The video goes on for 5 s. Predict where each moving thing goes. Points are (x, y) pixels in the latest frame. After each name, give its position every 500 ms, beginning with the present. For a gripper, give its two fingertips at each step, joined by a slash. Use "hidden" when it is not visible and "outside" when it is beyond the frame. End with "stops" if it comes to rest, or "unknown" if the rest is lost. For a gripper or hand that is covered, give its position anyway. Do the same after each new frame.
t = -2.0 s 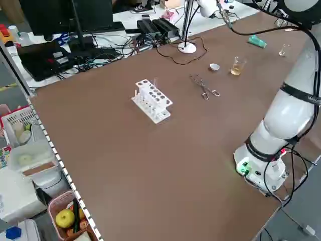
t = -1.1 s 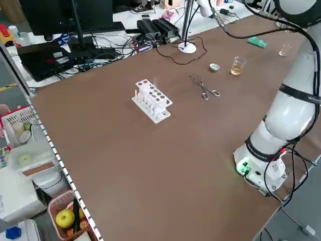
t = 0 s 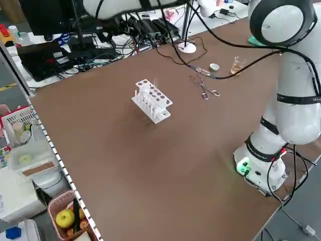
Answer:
left gripper: (104, 44)/(121, 45) (113, 51)/(128, 55) (121, 57)/(134, 64) (130, 64)/(141, 73) (138, 70)/(150, 80) (145, 77)/(157, 86) (148, 78)/(160, 87) (150, 78)/(161, 87) stops
right gripper: outside outside outside (286, 35)/(297, 42) (286, 42)/(297, 49) (285, 45)/(296, 52) (283, 45)/(294, 52) (281, 44)/(292, 52) (280, 46)/(291, 53) (279, 47)/(289, 54) (278, 48)/(288, 55)

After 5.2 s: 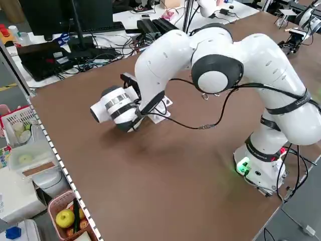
left gripper: (151, 79)/(160, 86) (152, 80)/(158, 85) (153, 79)/(157, 82) (154, 73)/(158, 76) (154, 68)/(158, 71) (155, 60)/(159, 63) (158, 52)/(162, 55) (170, 46)/(175, 49) (183, 39)/(187, 42) (198, 38)/(202, 41) (213, 42)/(217, 44)
right gripper: (277, 48)/(287, 56) (277, 48)/(287, 56) (278, 48)/(287, 56) (279, 48)/(288, 55) (280, 49)/(288, 54) (281, 49)/(288, 54) (281, 49)/(288, 53) (281, 48)/(288, 53) (281, 48)/(287, 53) (275, 49)/(282, 54) (266, 51)/(272, 56)

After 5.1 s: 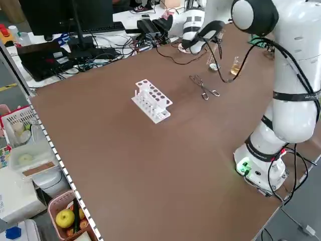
clear glass test tube: (213, 53) (218, 53) (223, 54) (228, 54) (228, 56) (229, 59) (230, 60) (232, 59) (233, 59) (235, 59) (237, 58)
small clear glass beaker: (266, 54) (263, 54) (261, 54) (258, 53) (256, 54) (255, 55) (253, 56) (252, 56) stops
left gripper: (216, 42)/(220, 45) (221, 43)/(225, 45) (226, 44)/(230, 46) (231, 44)/(235, 47) (231, 49)/(235, 51) (231, 53)/(235, 55) (232, 54)/(236, 56) (234, 54)/(238, 57) (235, 55)/(239, 57) stops
right gripper: (264, 51)/(270, 57) (261, 51)/(267, 57) (258, 51)/(264, 56) (255, 51)/(261, 56) (254, 52)/(259, 57) (252, 53)/(258, 59) (251, 53)/(257, 59) (250, 54)/(256, 60) stops

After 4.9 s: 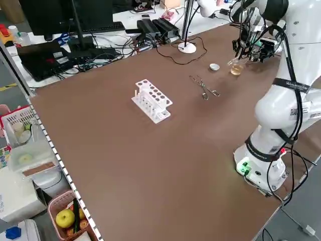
clear glass test tube: (237, 58) (238, 58) (238, 58) (239, 57) (238, 56) (237, 54) (224, 52) (195, 47) (172, 44) hidden hidden
left gripper: (236, 56)/(240, 58) (236, 56)/(240, 59) (235, 56)/(239, 59) (234, 56)/(238, 59) (233, 54)/(236, 57) (231, 53)/(235, 56) (220, 49)/(224, 52) (196, 43)/(200, 46) (174, 38)/(178, 42) (163, 43)/(167, 46) (160, 49)/(164, 52)

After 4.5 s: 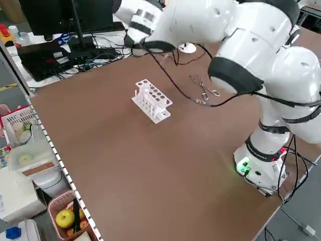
small clear glass beaker: hidden hidden hidden hidden hidden (250, 57) hidden hidden hidden (248, 51) (246, 53)
left gripper: (163, 43)/(167, 46) (160, 49)/(164, 52) (156, 56)/(160, 59) (156, 59)/(160, 62) (155, 61)/(159, 64) (154, 63)/(158, 66) (155, 63)/(159, 66) (155, 64)/(159, 67) (155, 68)/(159, 71) (155, 71)/(159, 74) (154, 75)/(158, 78)

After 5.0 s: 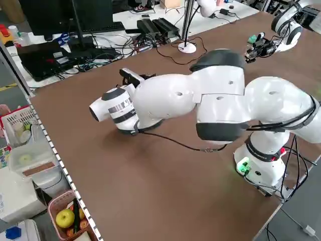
small clear glass beaker: (246, 53) (246, 53) (245, 53) (245, 53) (245, 53) (245, 53) (245, 53) (245, 52) (246, 50) (246, 49) (246, 45)
left gripper: (154, 75)/(158, 78) (154, 78)/(158, 81) (154, 80)/(158, 83) (151, 79)/(159, 84) (149, 75)/(161, 79) (150, 67)/(165, 66) (152, 58)/(168, 52) outside outside outside outside
right gripper: (246, 52)/(248, 61) (246, 52)/(248, 61) (245, 52)/(248, 61) (245, 52)/(248, 61) (245, 52)/(248, 61) (245, 51)/(248, 61) (246, 51)/(249, 61) (246, 50)/(249, 60) (246, 47)/(248, 58) (246, 45)/(248, 55) (246, 42)/(246, 52)

